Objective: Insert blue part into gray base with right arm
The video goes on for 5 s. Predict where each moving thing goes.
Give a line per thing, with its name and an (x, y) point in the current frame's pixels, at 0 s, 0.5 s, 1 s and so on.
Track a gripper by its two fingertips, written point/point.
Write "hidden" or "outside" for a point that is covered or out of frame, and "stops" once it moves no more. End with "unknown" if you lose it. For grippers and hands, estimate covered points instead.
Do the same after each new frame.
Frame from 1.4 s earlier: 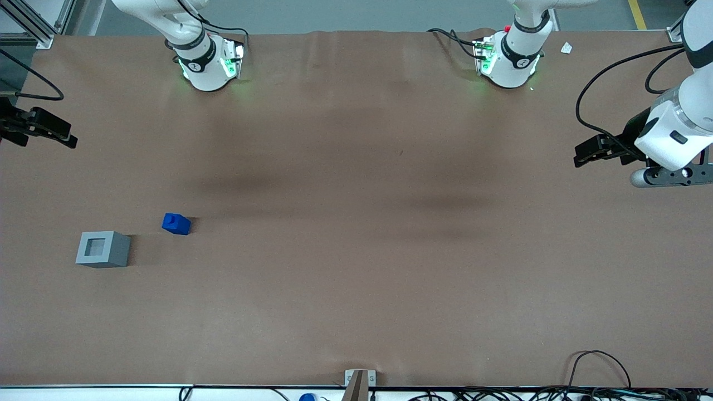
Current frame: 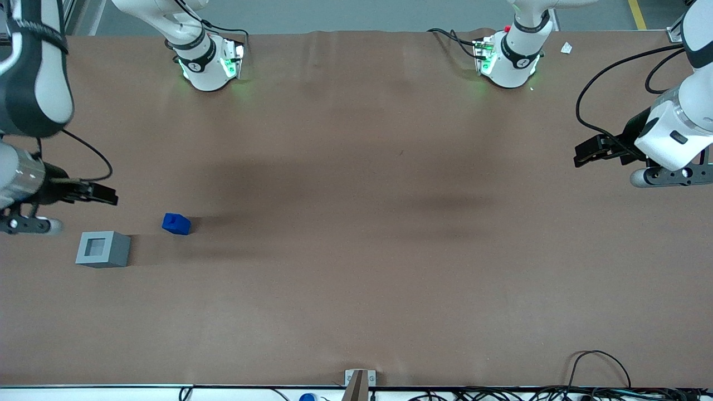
blue part: (176, 224) (176, 224) (176, 224) (176, 224) (176, 224) (176, 224) (159, 231) (127, 242) (115, 246) (106, 244) (97, 243)
gripper: (77, 200)/(115, 201) (107, 228)/(141, 230) (130, 233)/(162, 234) (161, 228)/(189, 229) (158, 226)/(185, 228) (167, 226)/(183, 227) (146, 234)/(161, 236) (113, 242)/(129, 246) (100, 248)/(116, 252) (93, 247)/(109, 250) (82, 244)/(98, 246)

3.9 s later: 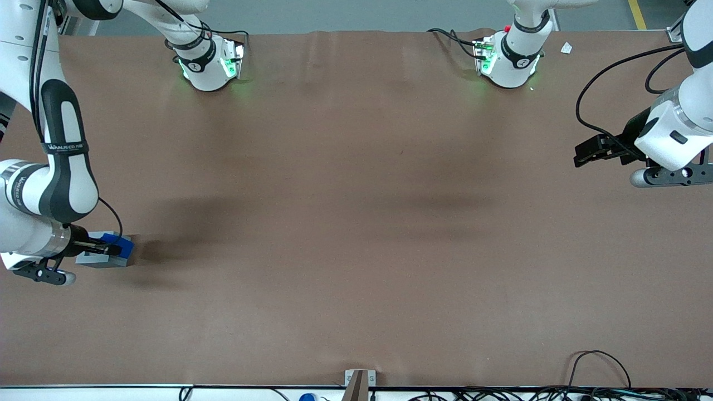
blue part: (117, 246) (108, 245) (99, 243) (90, 242) stops
gripper: (103, 247)/(119, 251) (94, 247)/(110, 251) (83, 245)/(100, 247) (76, 244)/(93, 245) (72, 249)/(89, 249) (71, 249)/(88, 249) (71, 249)/(88, 249) (73, 248)/(89, 249) (79, 245)/(96, 246) (70, 245)/(100, 246) (58, 244)/(93, 244)

